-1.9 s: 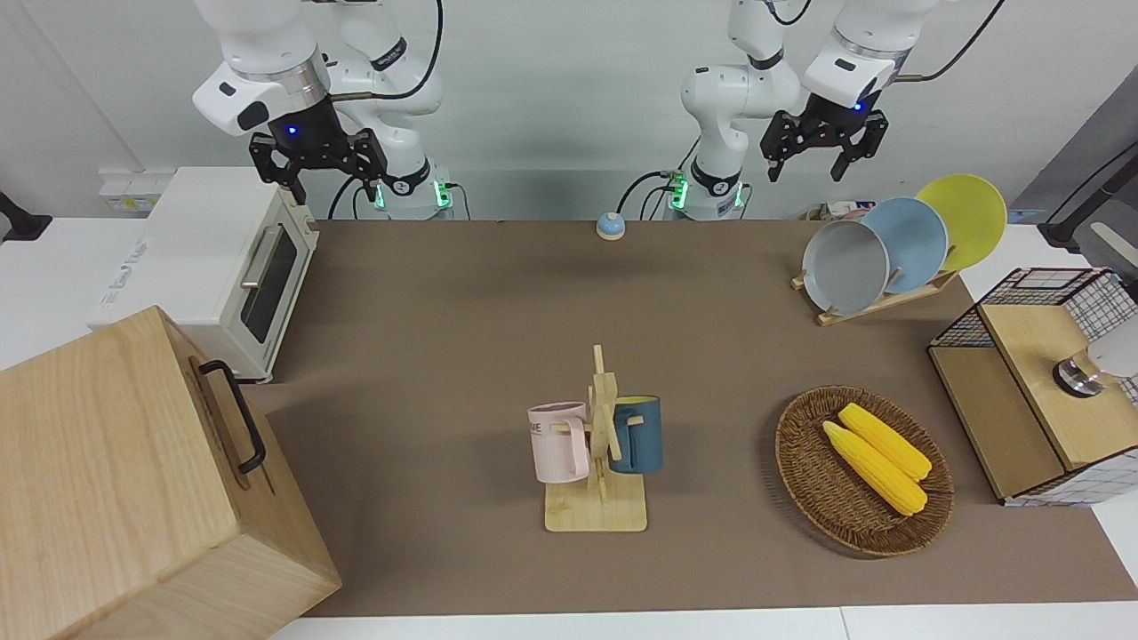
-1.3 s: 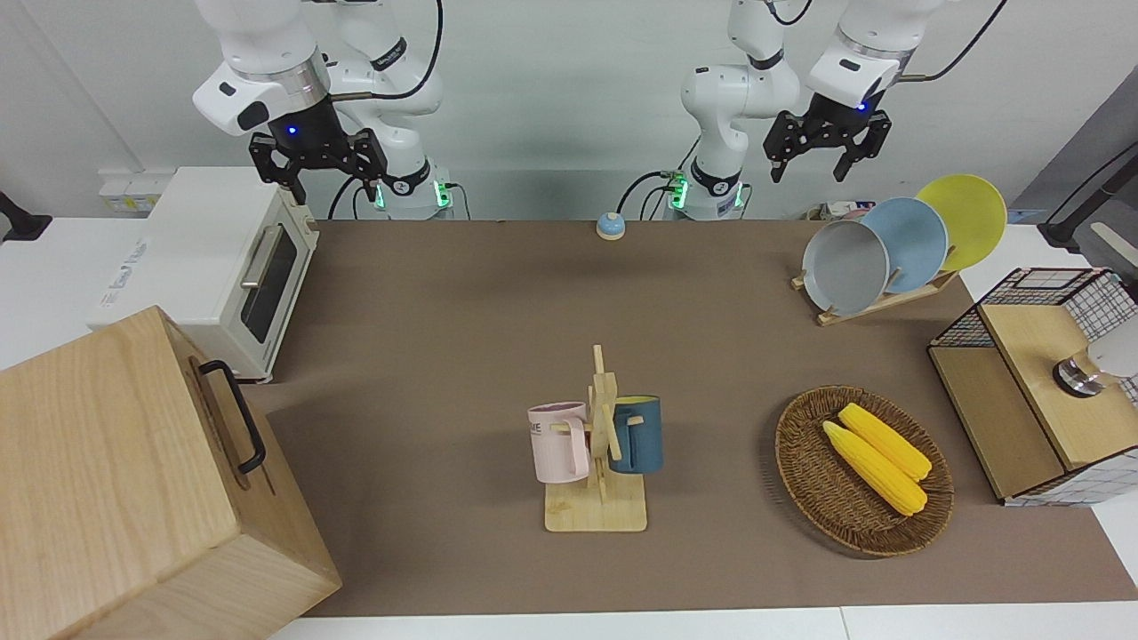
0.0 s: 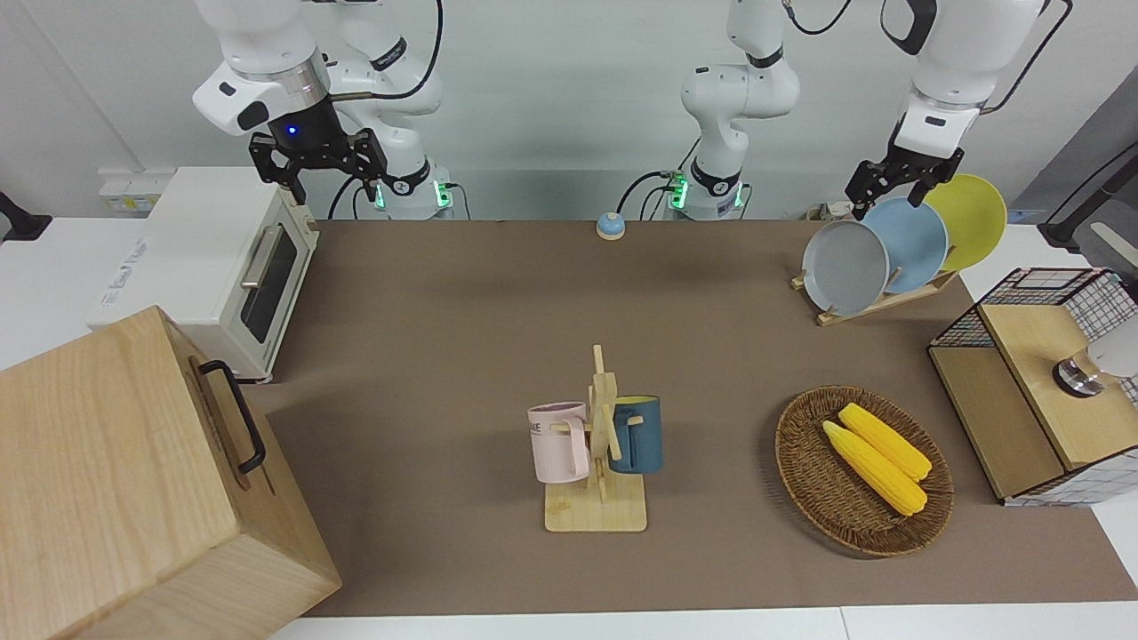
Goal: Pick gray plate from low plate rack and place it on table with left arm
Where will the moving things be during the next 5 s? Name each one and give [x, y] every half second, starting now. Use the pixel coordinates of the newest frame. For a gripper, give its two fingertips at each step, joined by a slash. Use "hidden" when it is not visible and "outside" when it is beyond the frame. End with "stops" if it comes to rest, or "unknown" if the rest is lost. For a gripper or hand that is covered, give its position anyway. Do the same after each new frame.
gray plate: [846, 267] [846, 267] [846, 267] [846, 267] [843, 267] [843, 267] [845, 264] [848, 258] [854, 243] [825, 229] [788, 229]
robot's left gripper: [859, 217]/[911, 204] [863, 228]/[912, 217] [860, 243]/[907, 232] [847, 254]/[892, 244] [854, 255]/[879, 250] [864, 253]/[871, 252] [865, 249]/[872, 248] [875, 235]/[882, 233] [876, 216]/[883, 215] [848, 215]/[854, 215] [815, 214]/[819, 215]

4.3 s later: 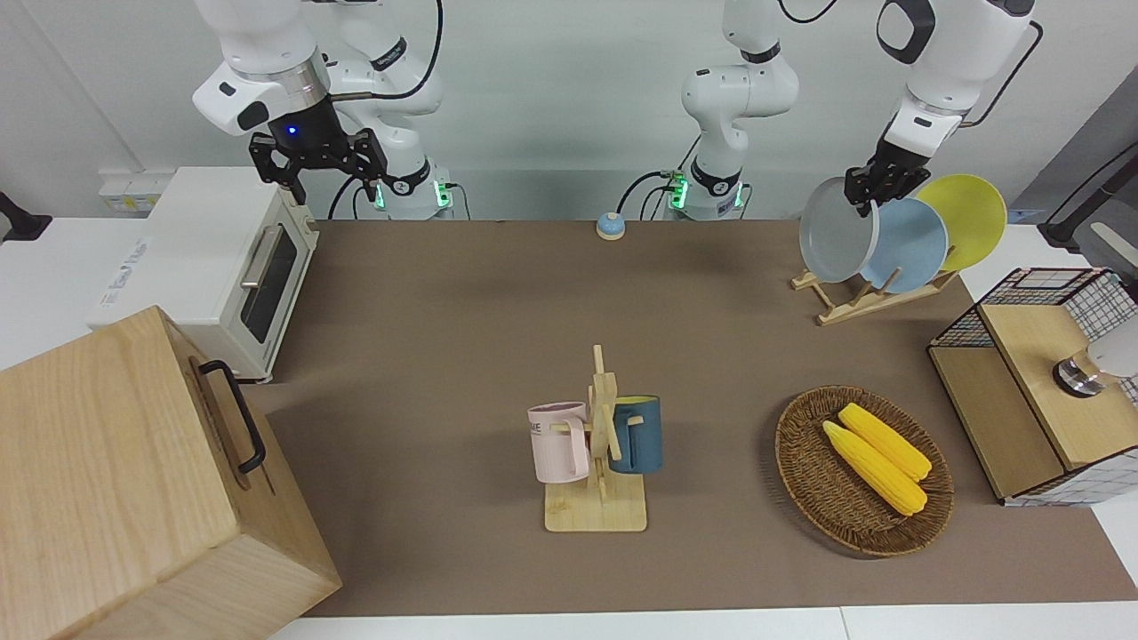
gray plate: [837, 229] [800, 228] [766, 234] [745, 249] [734, 260] [724, 273] [721, 278] [718, 288] stops
robot's left gripper: [859, 215]/[865, 214] [826, 214]/[831, 214] [791, 224]/[795, 225] [770, 246]/[774, 248] [759, 260]/[763, 262] [750, 271]/[753, 274] [746, 280]/[749, 283] [745, 282]/[753, 288] [749, 274]/[785, 291] [777, 268]/[820, 282] [817, 239]/[868, 249]

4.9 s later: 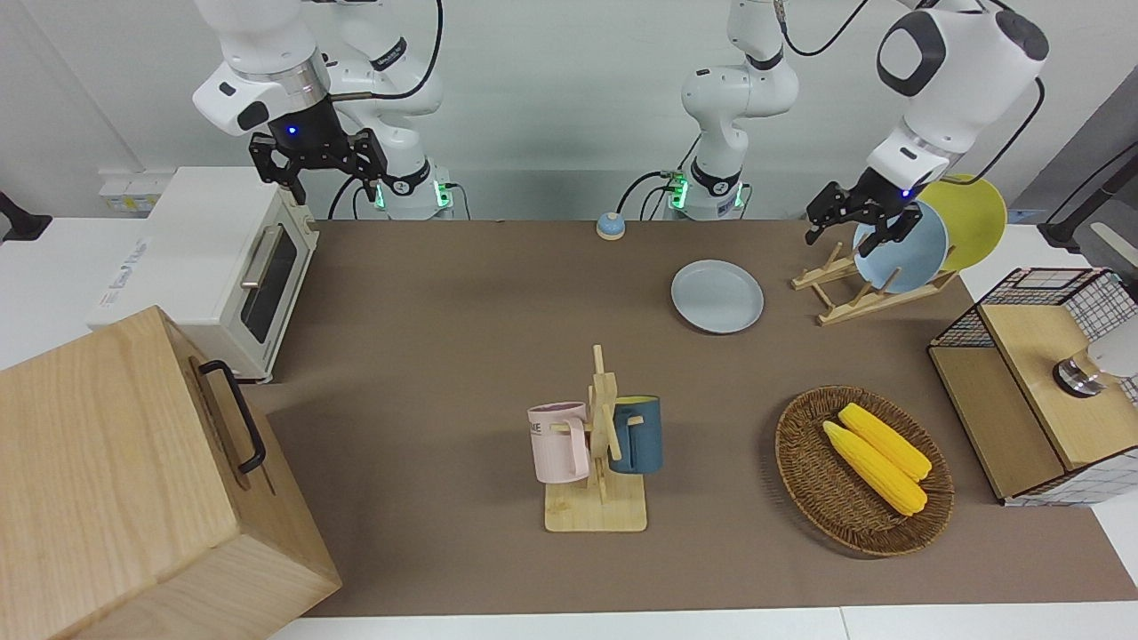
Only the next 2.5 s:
robot's left gripper: [812, 241]/[862, 252] [838, 213]/[892, 221] [833, 194]/[889, 197] [815, 209]/[873, 211] [801, 238]/[858, 241] [798, 242]/[855, 245]

